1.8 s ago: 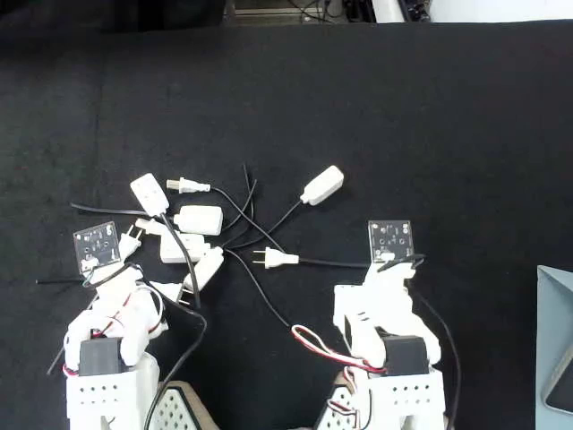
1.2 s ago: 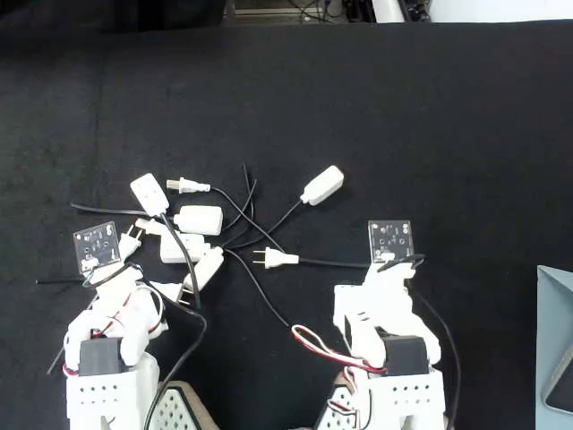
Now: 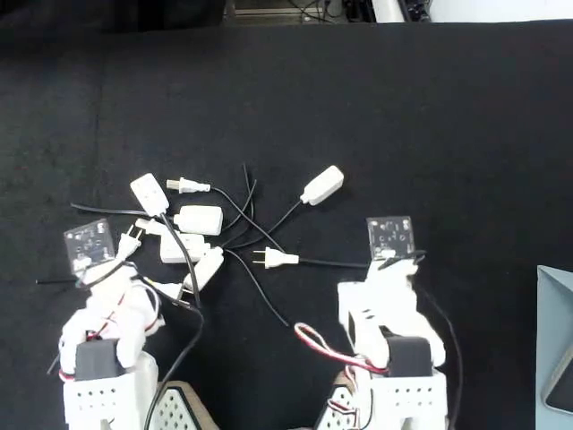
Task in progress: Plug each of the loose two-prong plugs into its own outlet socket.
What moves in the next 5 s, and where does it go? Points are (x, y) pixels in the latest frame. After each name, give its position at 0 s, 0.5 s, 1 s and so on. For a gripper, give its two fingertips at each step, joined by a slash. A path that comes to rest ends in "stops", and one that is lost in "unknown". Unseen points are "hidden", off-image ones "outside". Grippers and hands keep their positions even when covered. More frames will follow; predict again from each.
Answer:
white two-prong plug: (278, 259) (278, 259) (278, 259) (277, 255) (276, 251) hidden hidden (294, 244) hidden hidden (290, 276)
left gripper: (124, 287)/(115, 287) (98, 297)/(91, 303) stops
right gripper: (360, 285)/(369, 285) (342, 228)/(353, 227) (300, 224)/(329, 226) (285, 236)/(313, 231) (271, 249)/(297, 236) (275, 247)/(299, 236) (285, 245)/(306, 236) (286, 252)/(308, 243) (284, 266)/(307, 252) (281, 281)/(303, 264) (282, 282)/(301, 271)

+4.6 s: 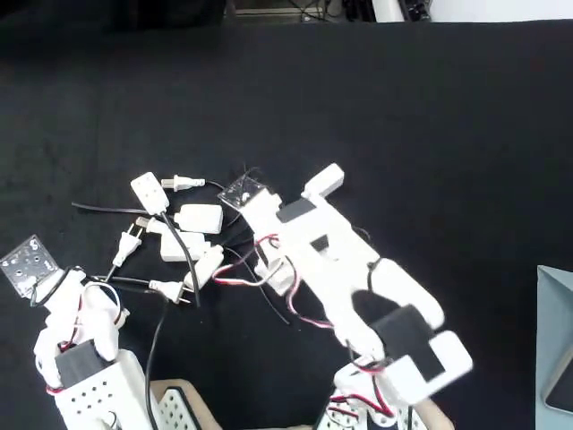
white two-prong plug: hidden (290, 276) (287, 278) (284, 275) hidden (277, 239) (264, 265) (252, 281) (250, 287) (286, 240) (300, 234)
left gripper: (98, 297)/(91, 303) (98, 297)/(91, 303) (98, 297)/(91, 303) (98, 297)/(91, 303) (96, 282)/(89, 288) (92, 241)/(86, 245) (151, 196)/(145, 199) (219, 205)/(214, 205) (247, 217)/(243, 212) (176, 228)/(169, 228) (184, 236)/(176, 236)
right gripper: (281, 283)/(303, 267) (282, 282)/(301, 271) (282, 282)/(295, 273) (278, 280)/(292, 271) (277, 262)/(290, 253) (274, 249)/(288, 241) (258, 273)/(274, 264) (248, 289)/(263, 279) (245, 293)/(260, 283) (278, 245)/(295, 243) (292, 237)/(308, 237)

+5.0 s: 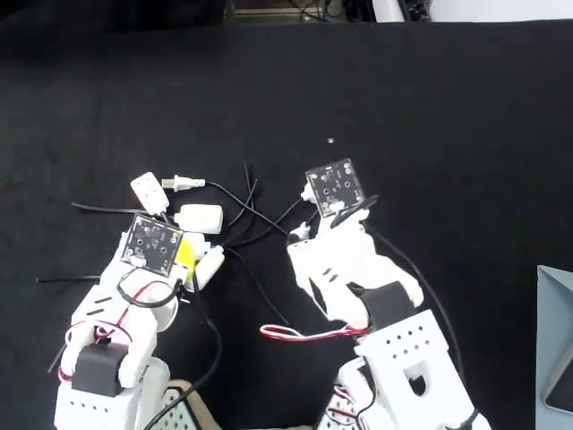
white two-prong plug: (300, 234) (304, 233) (312, 233) (321, 230) (329, 228) (332, 227) (332, 227) (332, 227) (330, 227) (319, 232) (265, 252)
white two-prong plug: (184, 184) (184, 184) (185, 182) (185, 178) (188, 171) (192, 163) stops
white outlet socket: (204, 269) (204, 269) (204, 269) hidden hidden hidden (218, 283) (218, 284) hidden hidden hidden
white outlet socket: (149, 194) (149, 194) (154, 194) (166, 198) (180, 195) (188, 184) stops
left gripper: (184, 236)/(176, 236) (203, 258)/(189, 258) (219, 283)/(198, 282) (222, 279)/(199, 279) (232, 287)/(208, 285) (237, 293)/(210, 288) (224, 277)/(196, 275) (226, 279)/(198, 278) (233, 297)/(202, 289) (229, 307)/(198, 296) (181, 286)/(162, 282)
right gripper: (292, 237)/(308, 237) (296, 237)/(312, 237) (303, 237)/(319, 237) (312, 234)/(328, 235) (320, 231)/(336, 233) (323, 230)/(339, 232) (323, 230)/(339, 232) (323, 230)/(339, 232) (322, 231)/(338, 233) (310, 236)/(326, 236) (257, 258)/(273, 254)

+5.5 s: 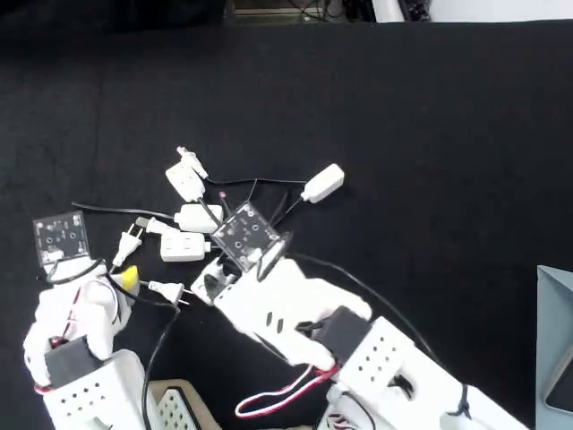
white two-prong plug: (214, 271) (205, 275) (201, 278) (201, 280) hidden hidden (197, 260) (209, 193) (230, 123) hidden hidden
white outlet socket: (211, 283) (211, 283) (210, 282) hidden hidden hidden (209, 257) (220, 188) (243, 121) hidden hidden
right gripper: (207, 279)/(223, 271) (198, 282)/(214, 272) (194, 285)/(210, 275) (194, 287)/(209, 277) (198, 289)/(212, 279) (199, 284)/(213, 273) (198, 273)/(212, 262) (208, 205)/(224, 195) (226, 135)/(241, 125) (229, 116)/(244, 107) (232, 124)/(248, 115)

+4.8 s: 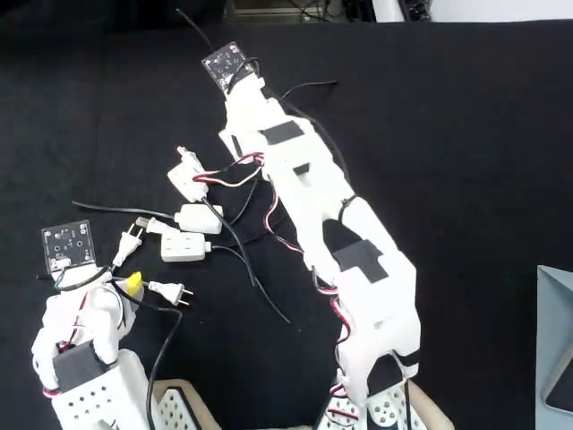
white two-prong plug: (192, 163) (192, 163) (192, 163) (193, 163) (194, 163) (203, 153) (233, 165) hidden hidden hidden hidden
right gripper: (227, 115)/(242, 106) (241, 144)/(260, 132) (255, 173)/(278, 159) (260, 183)/(284, 168) (264, 188)/(288, 174) (270, 189)/(292, 177) (286, 194)/(304, 182) (327, 228)/(344, 217) (344, 251)/(362, 240) (306, 228)/(326, 218) (279, 219)/(301, 208)

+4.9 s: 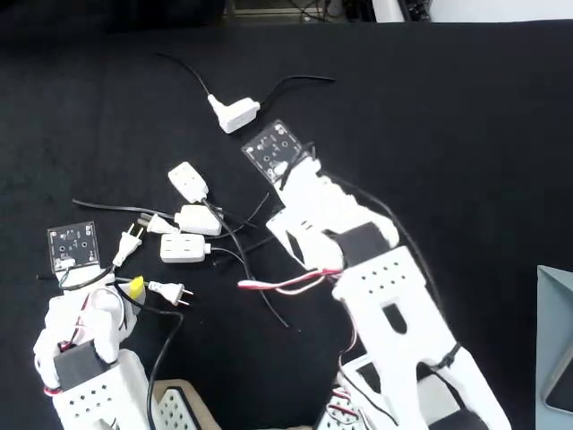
right gripper: (275, 211)/(296, 201) (295, 242)/(317, 229) (312, 262)/(333, 247) (321, 269)/(342, 256) (325, 271)/(339, 261) (316, 264)/(330, 254) (311, 273)/(326, 263) (306, 281)/(321, 272) (303, 288)/(317, 279) stops

